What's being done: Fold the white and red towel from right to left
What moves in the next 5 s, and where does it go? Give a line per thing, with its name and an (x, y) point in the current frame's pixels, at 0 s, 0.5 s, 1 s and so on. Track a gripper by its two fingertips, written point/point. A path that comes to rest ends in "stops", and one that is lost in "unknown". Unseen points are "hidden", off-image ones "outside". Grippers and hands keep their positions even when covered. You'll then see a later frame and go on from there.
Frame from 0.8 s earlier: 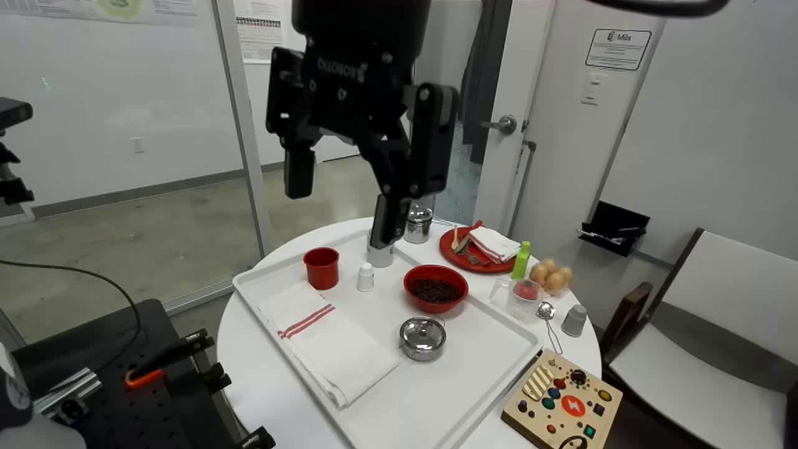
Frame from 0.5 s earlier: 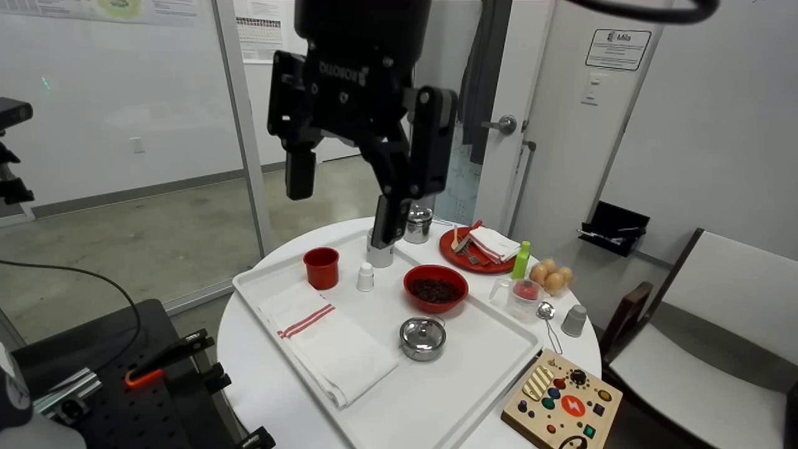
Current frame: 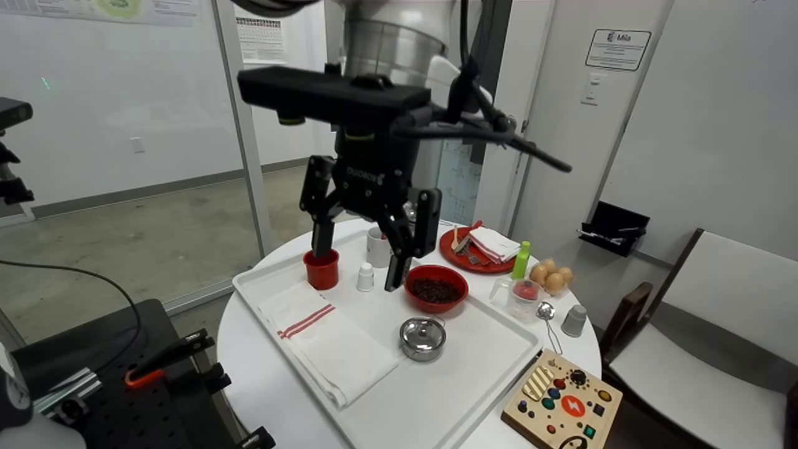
gripper: (390, 289)/(324, 258) (385, 334)/(342, 305) (390, 345)/(350, 315) (391, 345)/(350, 319) (403, 363)/(361, 343) (401, 388)/(362, 365) (394, 389)/(360, 361) (384, 386)/(351, 357) (379, 391)/(351, 365) (367, 388)/(357, 379) (364, 382)/(361, 378)

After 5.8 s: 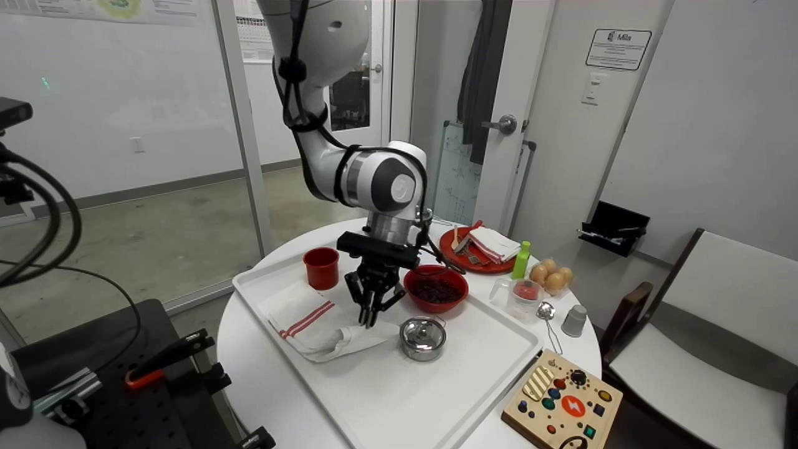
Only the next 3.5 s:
gripper: (369, 329)/(364, 327) (356, 329)/(351, 329) (351, 318)/(346, 318) (322, 291)/(317, 292) (306, 271)/(301, 272) (302, 275)/(297, 277) (308, 270)/(284, 278) (315, 265)/(279, 276)

